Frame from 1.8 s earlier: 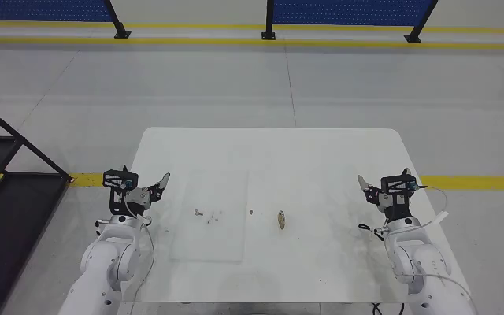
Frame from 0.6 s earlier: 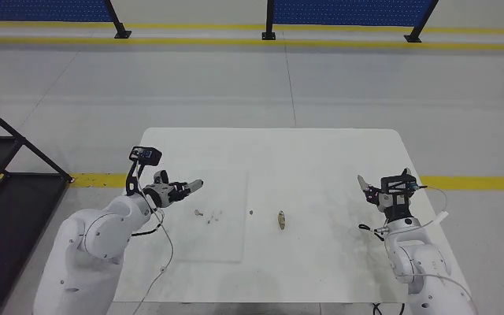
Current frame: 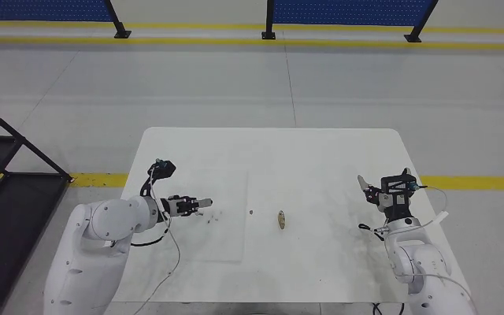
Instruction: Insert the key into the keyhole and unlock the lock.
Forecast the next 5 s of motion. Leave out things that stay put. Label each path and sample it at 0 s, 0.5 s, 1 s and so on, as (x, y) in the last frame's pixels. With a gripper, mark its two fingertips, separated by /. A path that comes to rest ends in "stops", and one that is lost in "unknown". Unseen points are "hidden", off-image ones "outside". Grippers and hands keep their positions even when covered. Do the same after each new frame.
small silver key: (198, 213) hidden hidden hidden hidden hidden (198, 213) (198, 213) (191, 209) (184, 206) (183, 207)
clear plastic plate: (211, 213) (211, 213) (211, 213) (211, 213) (211, 213) (211, 213) (211, 213) (211, 213) (206, 213) (199, 212) (199, 212)
robot's left gripper: (179, 205)/(213, 202) (182, 216)/(217, 211) (174, 218)/(214, 212) (179, 215)/(215, 210) (190, 214)/(208, 211) (194, 213)/(206, 211) (196, 212)/(205, 211) (200, 211)/(200, 211) (193, 208)/(194, 208) (185, 206)/(185, 206) (194, 189)/(195, 189)

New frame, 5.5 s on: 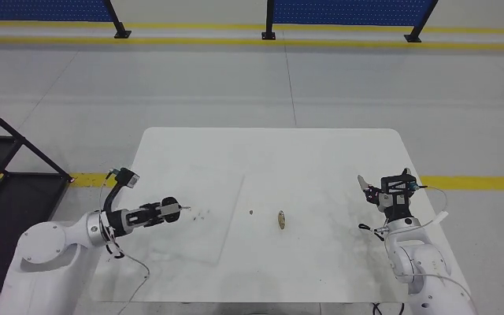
small silver key: (182, 208) (174, 208) (166, 207) (160, 207) stops
robot's left gripper: (181, 206)/(181, 206) (159, 205)/(159, 205) stops
robot's right gripper: (356, 177)/(406, 171) (356, 177)/(406, 171) (356, 177)/(406, 171) (333, 179)/(384, 162) (305, 211)/(347, 179) (280, 232)/(316, 192) (277, 226)/(313, 187) (273, 229)/(307, 188) (260, 232)/(297, 202) (269, 237)/(303, 206) (265, 240)/(300, 209)

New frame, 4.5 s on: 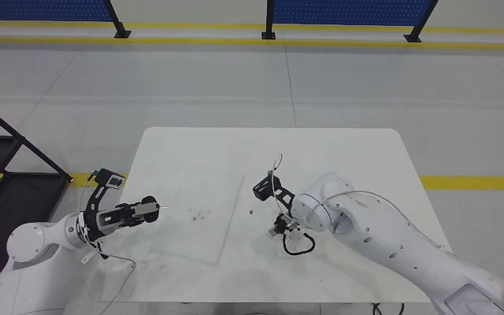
small silver key: (160, 207) (160, 207) (160, 207) (160, 207) (160, 207) (160, 207) (160, 207) (160, 207) (164, 204) (193, 199) (219, 203)
brass padlock: hidden hidden hidden hidden hidden hidden (261, 220) (262, 218) (264, 212) (265, 204) (262, 208)
robot's left gripper: (160, 205)/(159, 205) (160, 205)/(159, 205) (160, 205)/(159, 205) (160, 205)/(159, 205) (160, 205)/(159, 205) (160, 205)/(159, 205) (160, 205)/(159, 205) (160, 205)/(159, 205) (160, 205)/(159, 205) (197, 196)/(197, 196) (218, 201)/(218, 201)
robot's right gripper: (269, 237)/(303, 206) (265, 240)/(300, 209) (262, 239)/(297, 210) (265, 236)/(293, 214) (272, 229)/(284, 220) (273, 223)/(274, 223) (254, 223)/(254, 223) (257, 217)/(257, 217) (257, 217)/(257, 217) (258, 204)/(258, 204) (254, 208)/(254, 208)

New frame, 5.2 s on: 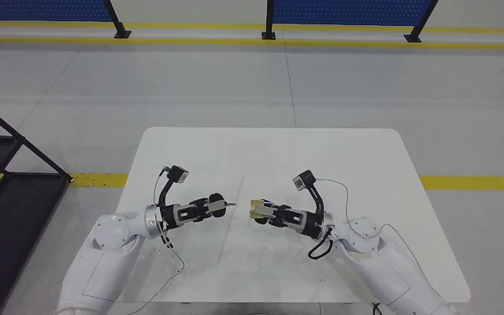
small silver key: (228, 205) (232, 206) (235, 207) (239, 208) (241, 207) (242, 205) (242, 204) (236, 202) (226, 200) (221, 198) (221, 191)
robot's left gripper: (227, 203)/(227, 203) (236, 206)/(235, 206) (236, 206)/(235, 206) (239, 206)/(239, 206) (241, 205)/(241, 205) (241, 203)/(241, 203) (242, 203)/(242, 203) (242, 203)/(242, 203) (226, 205)/(226, 205) (221, 195)/(221, 195) (223, 189)/(223, 190)

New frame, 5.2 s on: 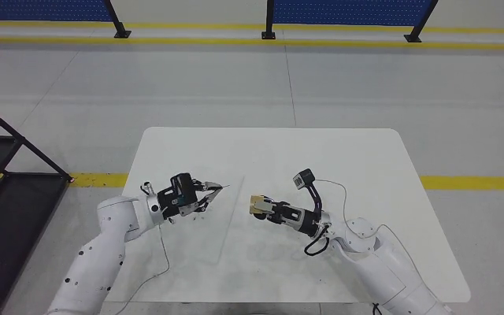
small silver key: (222, 187) (225, 196) (225, 193) (226, 201) (227, 206) (226, 215) (230, 215) (234, 215) stops
brass padlock: (261, 206) (261, 206) (261, 206) (261, 206) (261, 205) (262, 205) (258, 210) (255, 213) stops
robot's left gripper: (223, 188)/(224, 189) (225, 198)/(225, 199) (226, 194)/(226, 195) (227, 205)/(227, 205) (227, 205)/(227, 205) (225, 220)/(225, 220) (228, 219)/(228, 219) (234, 217)/(234, 217) stops
robot's right gripper: (253, 204)/(253, 205) (253, 204)/(253, 205) (253, 204)/(253, 205) (253, 204)/(253, 205) (253, 204)/(253, 205) (257, 205)/(257, 205) (251, 212)/(251, 212) (248, 212)/(248, 213) stops

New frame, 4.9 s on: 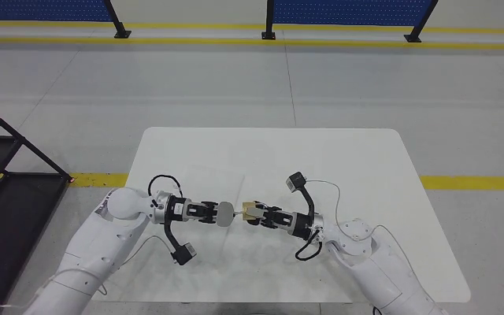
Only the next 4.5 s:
robot's left gripper: (235, 216)/(235, 216) (235, 215)/(235, 215) (236, 215)/(236, 215) (237, 211)/(237, 213) (216, 198)/(221, 228) (215, 187)/(221, 224) (208, 156)/(215, 212) (214, 166)/(219, 213) (208, 161)/(213, 196) (208, 188)/(206, 187)

